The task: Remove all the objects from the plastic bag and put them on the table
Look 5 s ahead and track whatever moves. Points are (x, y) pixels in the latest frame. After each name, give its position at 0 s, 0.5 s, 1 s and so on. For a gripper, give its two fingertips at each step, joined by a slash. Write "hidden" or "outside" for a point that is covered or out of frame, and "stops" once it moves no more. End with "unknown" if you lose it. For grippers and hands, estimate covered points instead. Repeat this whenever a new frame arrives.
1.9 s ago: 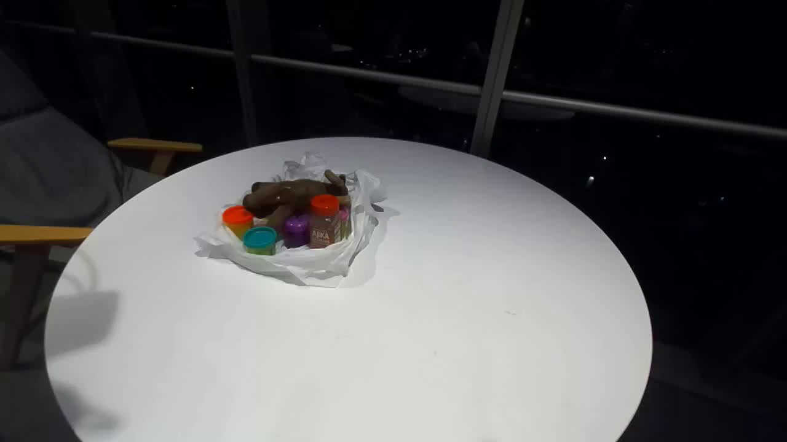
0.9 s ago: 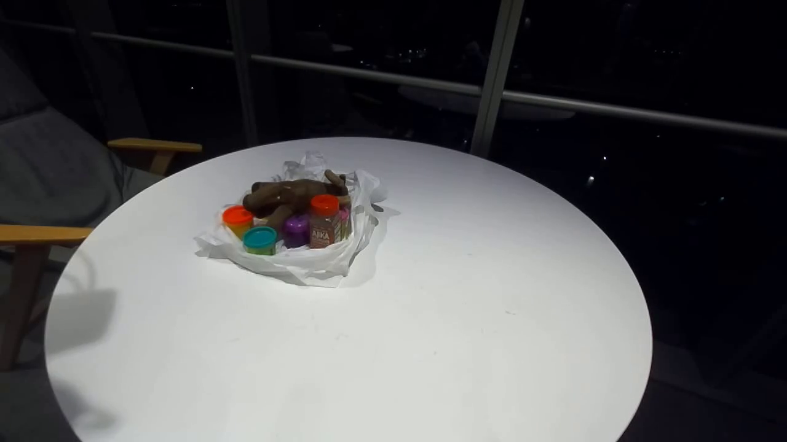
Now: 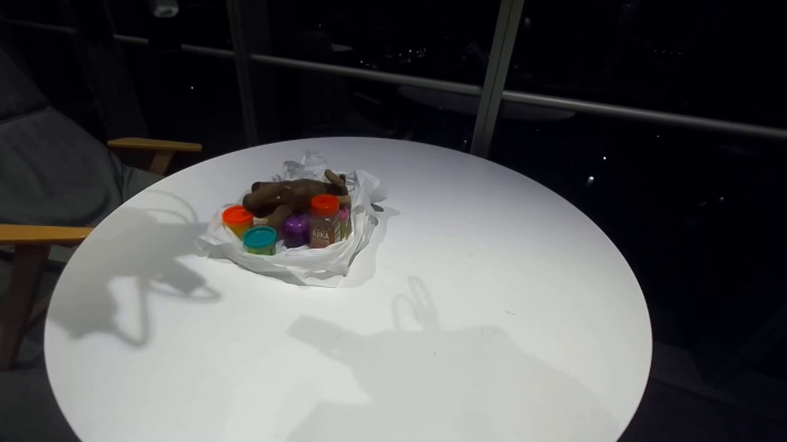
brown plush moose: (295, 200) (295, 200) (295, 200) (295, 200) (295, 202) (299, 176) (306, 112) (385, 156) (395, 239) (393, 287) (396, 303)
gripper: (170, 48)/(107, 43) (252, 137)/(207, 125) (291, 184)/(253, 170) (311, 196)/(275, 183) (313, 206)/(290, 198) (301, 177)/(294, 175) (304, 102)/(298, 100) (385, 143)/(377, 140) (395, 237)/(388, 232) (398, 285)/(380, 271) (403, 204)/(366, 179)

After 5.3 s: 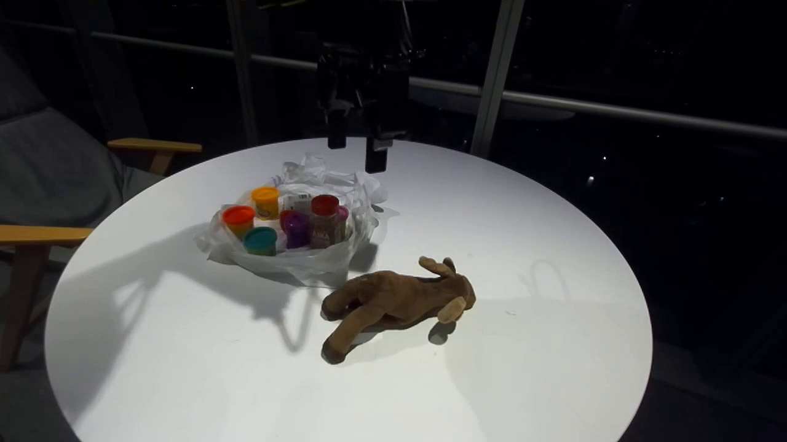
spice jar with red lid: (325, 223) (325, 223) (325, 223) (325, 223) (325, 223) (325, 223) (328, 222) (360, 216) (401, 209) (430, 208) (433, 220)
gripper: (379, 171)/(342, 150) (385, 185)/(347, 162) (379, 204)/(335, 186) (376, 199)/(328, 187) (359, 195)/(309, 183) (356, 220)/(308, 208) (346, 222)/(321, 215) (352, 197)/(328, 189) (416, 162)/(392, 152) (444, 223)/(424, 212) (457, 226)/(430, 211)

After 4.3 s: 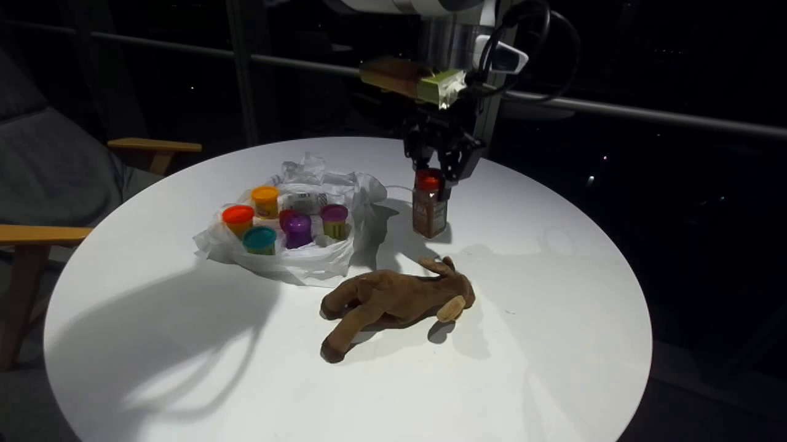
spice jar with red lid: (429, 204) (432, 216) (434, 228) stops
play dough tub with pink lid: (334, 222) (334, 222) (334, 222) (334, 222) (334, 222) (334, 222) (334, 222) (334, 222) (336, 203) (352, 189) (389, 233)
gripper: (444, 201)/(423, 190) (449, 231)/(428, 219) (464, 194)/(427, 176) (383, 169)/(358, 151) (328, 194)/(314, 175) (335, 218)/(327, 196) (337, 234)/(330, 211) (329, 232)/(325, 218) (325, 210)/(321, 197) (342, 184)/(339, 171) (384, 242)/(380, 227)

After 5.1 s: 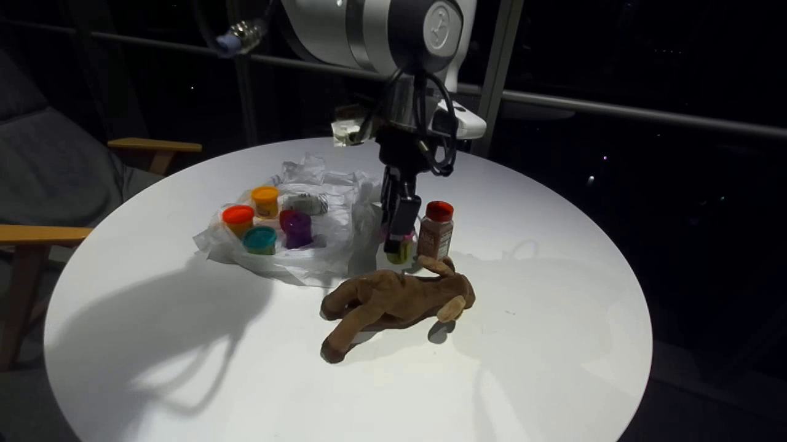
play dough tub with pink lid: (398, 244) (402, 250) (405, 257) stops
purple plastic cup: (298, 231) (298, 231) (298, 231) (298, 231) (298, 231) (298, 231) (298, 231) (301, 230) (302, 224) (288, 201) (284, 234)
gripper: (392, 253)/(387, 238) (406, 273)/(396, 254) (394, 234)/(373, 209) (330, 185)/(310, 169) (325, 212)/(301, 195) (324, 230)/(296, 211) (313, 234)/(282, 215) (306, 237)/(290, 226) (307, 230)/(291, 219) (284, 194)/(270, 183) (271, 236)/(261, 221)

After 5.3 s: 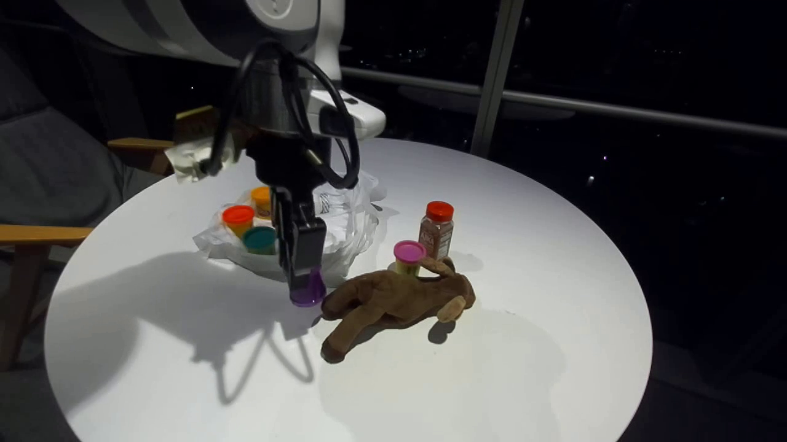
purple plastic cup: (305, 281) (305, 327) (301, 320) stops
play dough tub with teal lid: (261, 244) (261, 244) (261, 244) (261, 244) (261, 244) (261, 244) (261, 244) (261, 244) (261, 244) (258, 237) (252, 209)
gripper: (300, 287)/(290, 266) (302, 337)/(290, 312) (300, 333)/(285, 307) (311, 314)/(287, 275) (322, 231)/(295, 205) (331, 217)/(294, 205) (298, 228)/(256, 218) (281, 232)/(237, 220) (280, 246)/(237, 234) (272, 246)/(247, 239) (268, 199)/(244, 191)

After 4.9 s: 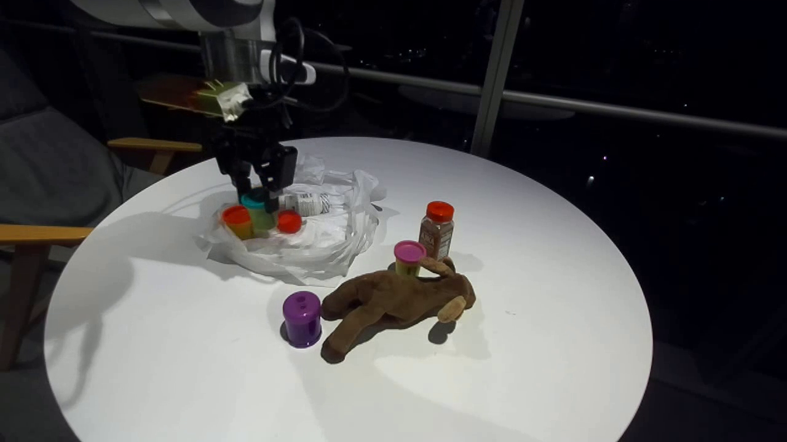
play dough tub with teal lid: (259, 209) (232, 211) (239, 260) (241, 290) (240, 301) stops
gripper: (273, 211)/(249, 204) (245, 208)/(220, 199) (250, 257)/(227, 244) (247, 310)/(226, 294) (269, 282)/(233, 256) (285, 207)/(244, 196) (281, 203)/(243, 192) (265, 212)/(244, 189) (260, 222)/(249, 197) (248, 223)/(241, 198) (249, 218)/(244, 193)

